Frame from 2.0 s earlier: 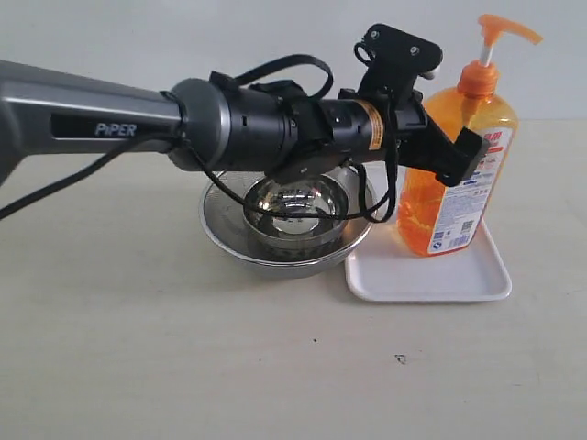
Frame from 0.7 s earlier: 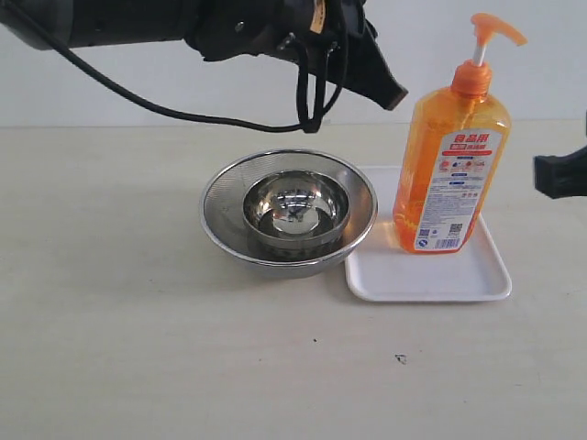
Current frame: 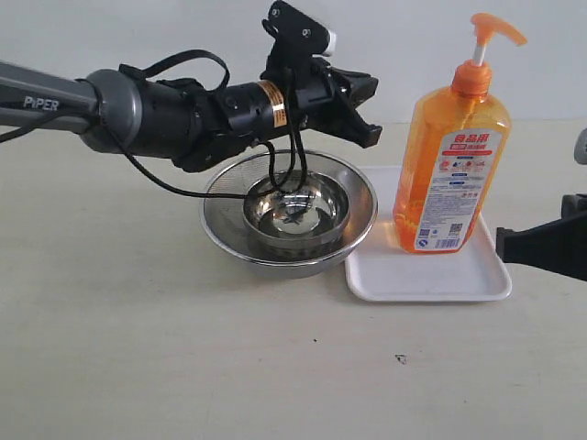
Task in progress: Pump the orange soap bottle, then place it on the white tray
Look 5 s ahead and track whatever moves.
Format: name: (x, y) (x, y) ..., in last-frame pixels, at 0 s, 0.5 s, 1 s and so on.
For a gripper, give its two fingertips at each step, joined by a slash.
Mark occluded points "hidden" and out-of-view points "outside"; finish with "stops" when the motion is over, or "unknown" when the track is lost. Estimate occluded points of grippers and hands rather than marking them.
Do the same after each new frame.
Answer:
orange soap pump bottle: (452, 157) (452, 157) (452, 157) (452, 157) (455, 160) (447, 166) (438, 172) (439, 172) (441, 172) (446, 175) (445, 176)
robot's left gripper: (372, 83)/(375, 85) (393, 96)/(396, 98) (402, 108)/(405, 110) (411, 110)/(414, 112) (419, 121)/(421, 123) (423, 124)/(425, 126) (416, 130)/(418, 132) (414, 126)/(416, 128) (406, 145)/(408, 147) (414, 155)/(416, 157) (413, 155)/(415, 157)
robot's right gripper: (568, 205)/(568, 205) (504, 168)/(504, 168) (535, 176)/(535, 176) (504, 148)/(504, 148) (514, 151)/(514, 151) (487, 151)/(487, 151) (496, 135)/(496, 135) (544, 145)/(544, 145) (521, 167)/(521, 167) (501, 162)/(501, 162) (490, 151)/(490, 151)

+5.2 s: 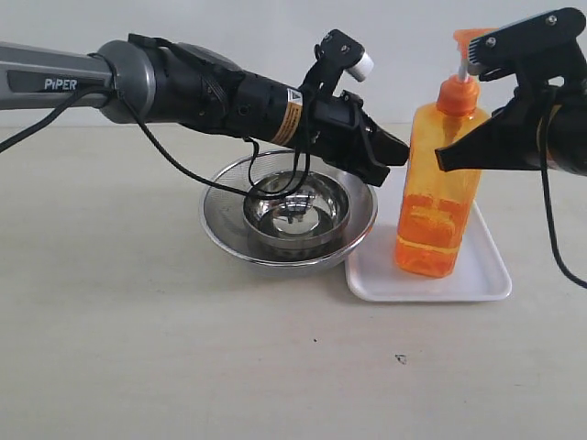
robot's left gripper: (412, 156)/(414, 158) (419, 163)/(421, 165) (410, 155)/(412, 157) (378, 121)/(380, 123) (277, 67)/(280, 69) (218, 59)/(222, 62) stops
robot's right gripper: (488, 130)/(488, 130) (492, 126)/(492, 126) (511, 109)/(511, 109) (585, 103)/(585, 103) outside outside outside outside outside outside outside

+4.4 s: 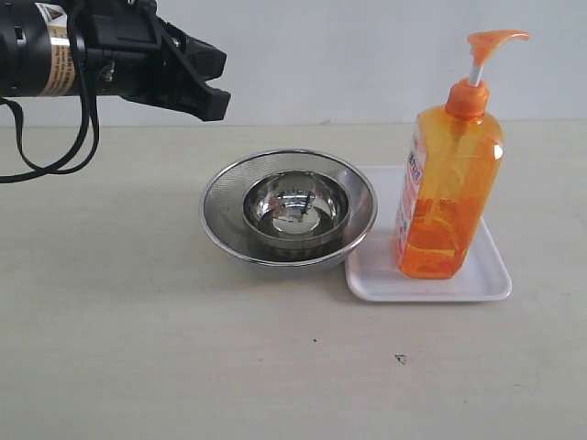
robot's left gripper: (218, 59)/(222, 62) (218, 59)/(222, 62) (218, 59)/(222, 62) (218, 59)/(222, 62) (212, 55)/(216, 57) outside outside outside outside outside outside

